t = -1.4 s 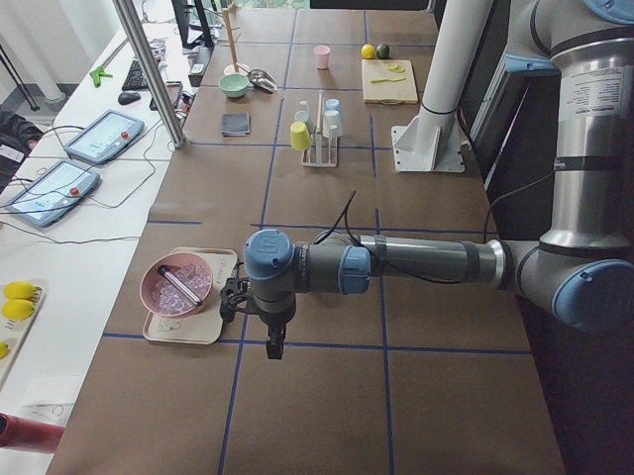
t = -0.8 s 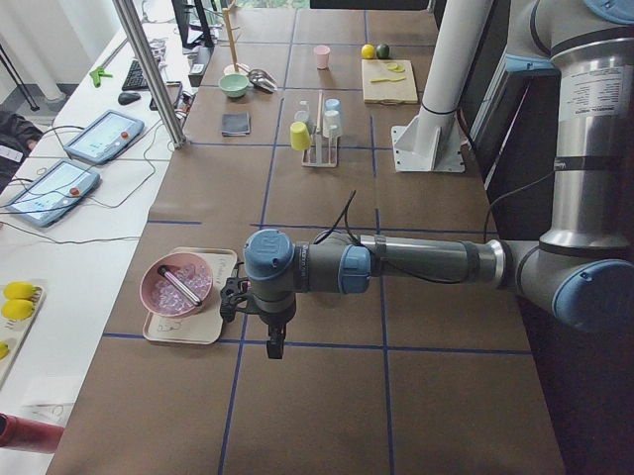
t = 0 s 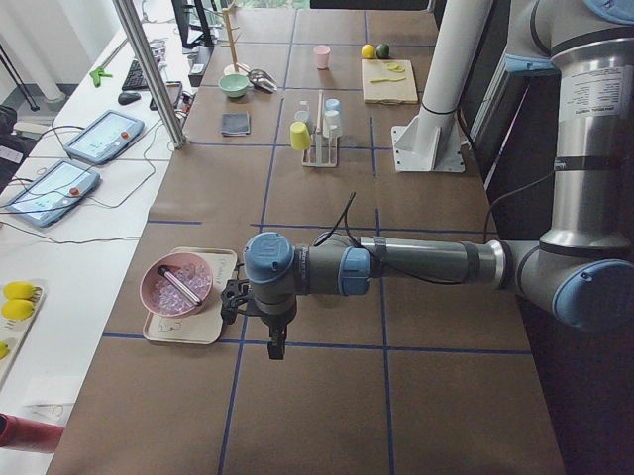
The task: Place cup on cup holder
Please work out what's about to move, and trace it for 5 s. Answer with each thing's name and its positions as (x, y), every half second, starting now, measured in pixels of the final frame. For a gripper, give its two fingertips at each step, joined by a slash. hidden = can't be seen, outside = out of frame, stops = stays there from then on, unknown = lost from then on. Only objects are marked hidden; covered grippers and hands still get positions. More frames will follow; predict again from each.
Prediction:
robot's left gripper: (281, 352)/(285, 315) (277, 333)/(281, 297) (260, 284)/(267, 253) (253, 247)/(263, 221) (264, 246)/(275, 222) (277, 251)/(287, 229) (283, 263)/(294, 241) (286, 278)/(298, 255) (291, 284)/(302, 260) (299, 283)/(307, 259) (307, 284)/(314, 260)
robot's right gripper: (323, 2)/outside (316, 6)/outside (316, 28)/(311, 18) (314, 50)/(306, 39) (315, 62)/(305, 52) (316, 63)/(305, 55) (318, 60)/(306, 53) (322, 59)/(309, 53) (326, 61)/(312, 55) stops

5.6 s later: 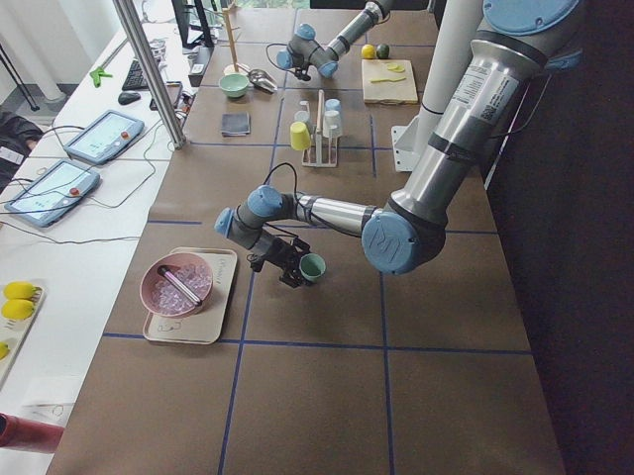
green cup: (311, 268) (309, 249) (306, 231) (299, 210) (287, 187) (274, 165) (276, 138) (285, 110) (297, 84) (329, 79) (330, 89)
pink cup: hidden hidden hidden (310, 61) (302, 64) (293, 67) hidden hidden hidden (295, 85) (297, 87)
robot's left gripper: (313, 286)/(319, 263) (315, 277)/(319, 260) (311, 256)/(317, 239) (294, 227)/(305, 212) (273, 193)/(287, 180) (260, 161)/(276, 152) (254, 138)/(272, 133) (260, 110)/(278, 107) (290, 92)/(307, 89) (318, 85)/(334, 80) (324, 96)/(340, 93)
robot's right gripper: (333, 59)/(319, 54) (333, 59)/(319, 53) (331, 58)/(321, 54) (319, 56)/(308, 52) (306, 66)/(295, 62) (301, 74)/(289, 72) (297, 84)/(284, 84) (296, 84)/(282, 83) (296, 86)/(282, 85) (304, 93)/(290, 92) (308, 96)/(293, 94)

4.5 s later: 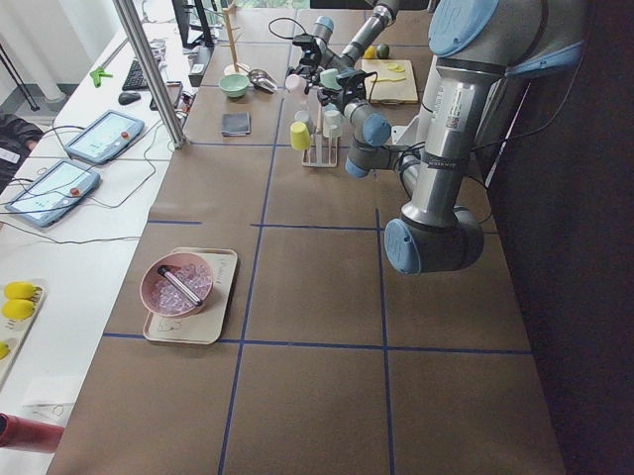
green cup: (330, 79) (330, 90) (330, 100) (330, 109) (330, 114) (332, 118) (333, 128) (335, 137) hidden hidden hidden
pink cup: (295, 85) (297, 87) (298, 89) (300, 91) (302, 93) (301, 93) (302, 101) (303, 108) hidden hidden hidden
robot's left gripper: (319, 85)/(335, 80) (324, 96)/(340, 93) (322, 105)/(338, 102) (321, 114)/(336, 111) (321, 117)/(337, 114) (321, 118)/(340, 115) (320, 118)/(342, 114) (306, 112)/(328, 108) (281, 109)/(303, 104) (267, 114)/(289, 109) (253, 135)/(276, 126)
robot's right gripper: (305, 93)/(290, 92) (308, 96)/(293, 94) (309, 98)/(294, 96) (311, 100)/(296, 98) (312, 101)/(297, 99) (311, 101)/(296, 98) (311, 101)/(296, 99) (315, 100)/(294, 97) (311, 91)/(291, 89) (301, 58)/(282, 60) (294, 22)/(285, 22)

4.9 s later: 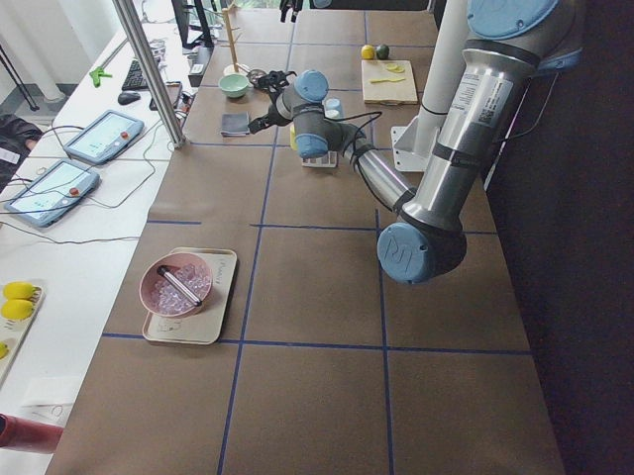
robot's left gripper: (255, 130)/(277, 122) (241, 179)/(260, 161) (259, 249)/(270, 225) (275, 307)/(282, 276) (279, 332)/(283, 298) (287, 344)/(288, 307) (294, 350)/(296, 312) (294, 349)/(299, 312) (291, 352)/(299, 316) (293, 347)/(301, 311) (295, 344)/(302, 308)
robot's right gripper: (293, 25)/(283, 25) (300, 11)/(299, 8) (308, 5)/outside outside outside (327, 0)/outside (327, 0)/outside outside (320, 0)/outside stops

